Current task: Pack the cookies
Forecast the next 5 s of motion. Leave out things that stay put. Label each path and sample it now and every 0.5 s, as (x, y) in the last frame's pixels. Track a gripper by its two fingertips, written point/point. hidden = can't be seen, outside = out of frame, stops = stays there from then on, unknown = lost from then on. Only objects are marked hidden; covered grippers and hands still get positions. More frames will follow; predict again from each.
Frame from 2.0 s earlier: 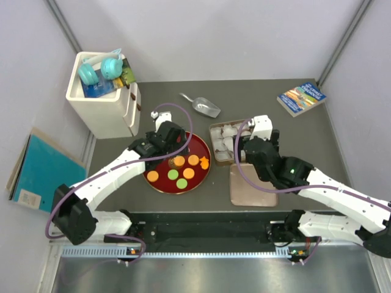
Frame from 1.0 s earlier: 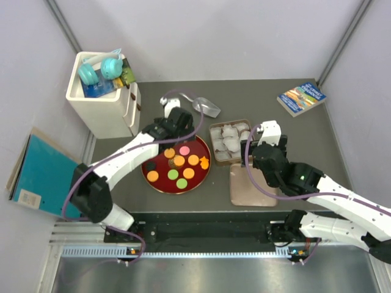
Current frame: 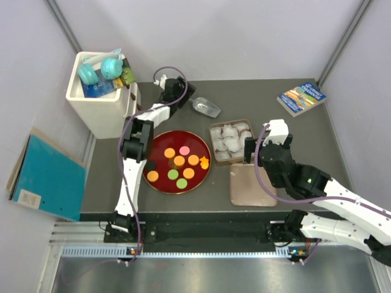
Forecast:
metal scoop: (203, 106) (203, 106) (203, 106) (192, 87) (183, 86) (180, 106) (177, 119) (167, 123) (158, 155) (151, 159) (153, 157)
robot's left gripper: (186, 99)/(195, 88) (193, 98)/(196, 94) (193, 99)/(195, 97) (184, 95)/(186, 93) (164, 84)/(166, 82) (163, 110)/(165, 109) (168, 115)/(169, 113) (150, 116)/(152, 115) (144, 148)/(146, 147) (138, 154)/(141, 152) (138, 152)/(140, 151)
robot's right gripper: (246, 146)/(272, 144) (246, 148)/(272, 145) (247, 149)/(273, 146) (250, 150)/(275, 148) (249, 156)/(273, 155) (248, 159)/(271, 159) (246, 160)/(270, 160) (246, 165)/(270, 164) (244, 167)/(267, 166) (242, 167)/(265, 166) (241, 168)/(263, 167)

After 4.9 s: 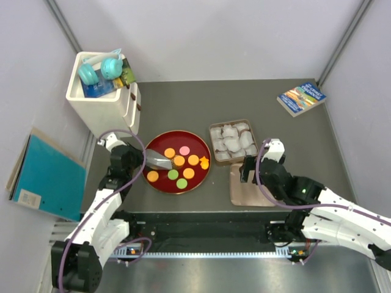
metal scoop: (153, 157) (156, 155) (160, 152) (166, 152) (172, 151) (175, 149) (178, 148) (178, 151) (176, 151) (184, 141) (200, 128)
round orange cookie: (179, 161) (182, 160) (185, 158) (189, 154) (194, 150) (195, 150) (196, 151) (193, 154) (189, 154) (197, 146) (212, 135)
round orange cookie: (193, 160) (194, 159) (195, 157) (198, 153) (202, 148) (204, 149) stops
robot's left gripper: (138, 153)/(140, 151) (144, 151)/(146, 150) (148, 147)/(151, 146) (153, 144)/(156, 143) (159, 148)/(161, 147) (157, 148)/(159, 146) (166, 145)/(168, 144) (168, 148)/(170, 146) (161, 149)/(163, 148) (169, 132)/(171, 131) (191, 115)/(194, 114)

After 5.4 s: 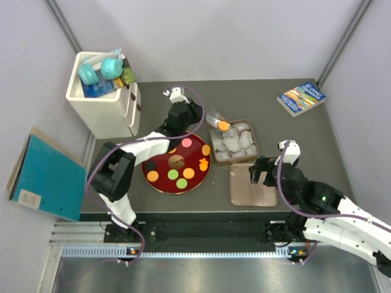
metal scoop: (213, 117) (216, 111) (216, 112) (218, 110) (219, 110) (217, 112) (210, 113) (194, 116) (170, 133) (157, 146) (158, 146)
round orange cookie: (224, 126) (225, 121) (224, 122) (227, 121) (228, 121) (230, 127) (233, 133) stops
robot's left gripper: (201, 109)/(203, 108) (206, 102)/(208, 101) (206, 102)/(209, 102) (209, 99)/(212, 99) (209, 99)/(212, 99) (207, 99)/(209, 99) (204, 100)/(206, 100) (186, 99)/(189, 98) (153, 126)/(156, 124) (139, 140)/(142, 139) (139, 142)/(141, 140)

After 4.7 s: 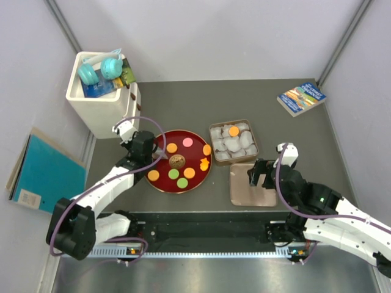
metal scoop: (154, 148) (159, 145) (163, 142) (164, 137) (169, 134) (176, 135) (176, 132) (173, 126) (202, 122) (216, 123) (222, 120)
round orange cookie: (172, 148) (179, 144) (185, 141) (188, 139) (192, 138) (194, 139) (193, 137) (190, 132) (216, 136) (227, 138) (232, 137)
round pink cookie: (188, 142) (193, 141) (195, 140) (198, 140) (202, 141) (204, 143) stops
robot's left gripper: (137, 141)/(140, 139) (140, 142)/(142, 141) (146, 139)/(148, 137) (149, 133)/(150, 131) (157, 129)/(159, 127) (165, 130)/(167, 129) (164, 131)/(165, 130) (160, 119)/(162, 118) (192, 111)/(194, 110) (208, 110)/(211, 110) (218, 108)/(221, 108)

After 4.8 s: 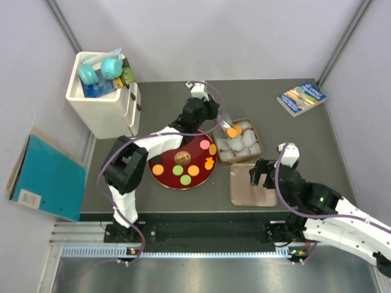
metal scoop: (222, 118) (224, 123) (209, 125) (190, 121) (184, 143) (192, 151) (193, 155) (193, 158) (190, 158) (194, 142) (206, 128)
round orange cookie: (231, 132) (233, 144) stops
fish-shaped orange cookie: (209, 164) (209, 164) (209, 164) (209, 164) (209, 164) (210, 164) (212, 165) (213, 165) (209, 165) (213, 153) (225, 140)
robot's left gripper: (216, 105)/(218, 105) (219, 109)/(222, 110) (202, 99)/(205, 99) (180, 110)/(183, 110) (173, 133)/(176, 133) (183, 137)/(186, 137) (184, 143)/(186, 143) (184, 149)/(186, 148) (181, 150)/(182, 149) (177, 132)/(179, 132) (199, 116)/(201, 115)

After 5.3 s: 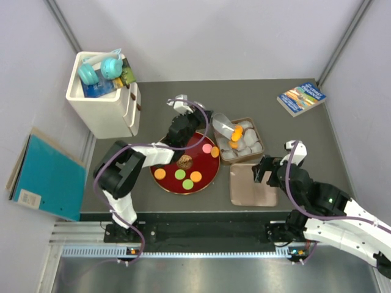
metal scoop: (219, 122) (234, 114) (234, 121) (219, 117) (187, 117) (172, 144) (163, 153) (161, 162) (165, 163) (168, 162) (170, 158)
fish-shaped orange cookie: (236, 135) (249, 129) (253, 143) (249, 140) stops
round green cookie: (180, 174) (180, 174) (180, 174) (180, 174) (180, 174) (180, 174) (180, 174) (181, 174) (187, 175) (191, 175) (192, 174)
robot's left gripper: (210, 111)/(212, 111) (226, 102)/(228, 102) (226, 108)/(228, 108) (210, 105)/(213, 104) (174, 106)/(177, 105) (160, 131)/(162, 130) (153, 141)/(155, 141) (150, 150)/(153, 149) (154, 153)/(156, 152) (154, 151)/(156, 150) (158, 147)/(160, 146)
robot's right gripper: (254, 167)/(276, 167) (257, 166)/(281, 167) (260, 164)/(283, 165) (261, 164)/(284, 165) (257, 168)/(280, 169) (255, 170)/(277, 171) (253, 171)/(275, 172) (249, 171)/(271, 172) stops

